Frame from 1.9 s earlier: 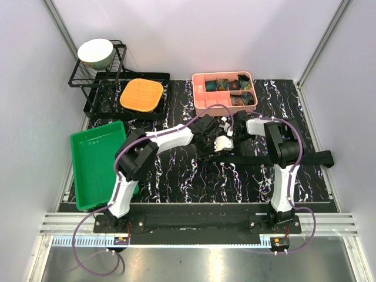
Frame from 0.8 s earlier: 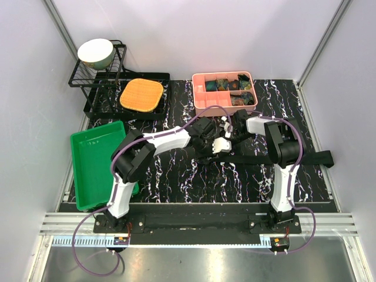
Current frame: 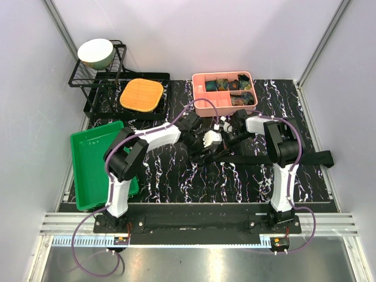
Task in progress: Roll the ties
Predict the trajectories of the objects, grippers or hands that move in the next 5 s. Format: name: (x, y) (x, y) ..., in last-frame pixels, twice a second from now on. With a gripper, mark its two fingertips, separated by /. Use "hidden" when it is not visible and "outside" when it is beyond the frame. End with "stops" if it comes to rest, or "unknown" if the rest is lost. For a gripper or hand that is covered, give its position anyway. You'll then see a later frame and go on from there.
right gripper: (213, 155)/(216, 157) (214, 154)/(216, 156) (216, 152)/(219, 155) (216, 153)/(218, 155) (216, 154)/(218, 156) (215, 154)/(218, 157) (215, 156)/(217, 158) (214, 157)/(217, 159) (215, 157)/(217, 159) (216, 156)/(218, 158) (223, 150)/(225, 153)

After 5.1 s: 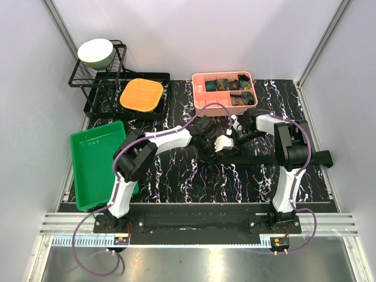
right gripper: (223, 149)/(226, 152) (220, 151)/(223, 154) (219, 153)/(221, 156) (218, 154)/(221, 157) stops

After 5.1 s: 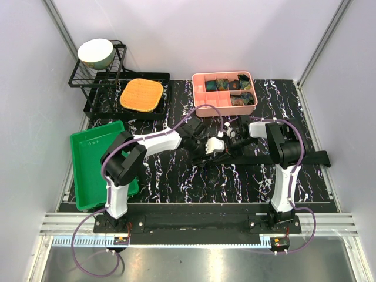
right gripper: (216, 156)/(219, 158) (216, 156)/(219, 158) (217, 156)/(219, 158) (218, 155)/(221, 157) (225, 151)/(227, 154) (221, 154)/(223, 157) (219, 157)/(221, 159) stops

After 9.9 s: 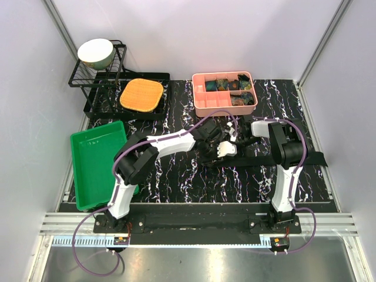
left gripper: (216, 164)/(217, 159) (206, 164)/(209, 158) (209, 165)/(211, 159) (211, 165)/(213, 159) (215, 163)/(217, 157) (216, 163)/(218, 157) (217, 163)/(219, 157) (219, 163)/(220, 157) (220, 163)/(221, 157) (220, 164)/(221, 158) (218, 165)/(219, 159)
right gripper: (219, 157)/(222, 159) (218, 160)/(220, 162) (220, 160)/(222, 162) (220, 160)/(223, 162) (222, 159)/(224, 161) (223, 159)/(225, 161) (224, 158)/(226, 160) (226, 155)/(228, 157) (229, 151)/(231, 154) (228, 152)/(230, 155) (225, 155)/(228, 158)

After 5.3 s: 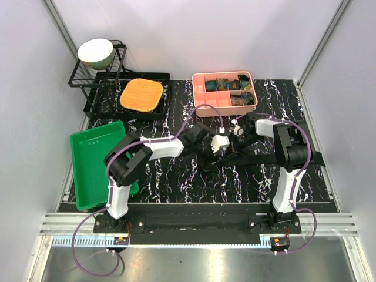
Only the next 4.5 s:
right gripper: (223, 157)/(226, 159) (224, 157)/(226, 159) (227, 155)/(229, 157) (236, 150)/(240, 152) (239, 150)/(243, 151) (240, 152)/(244, 153) (241, 154)/(245, 155) (241, 156)/(246, 155) (241, 157)/(246, 155) (233, 155)/(238, 155)

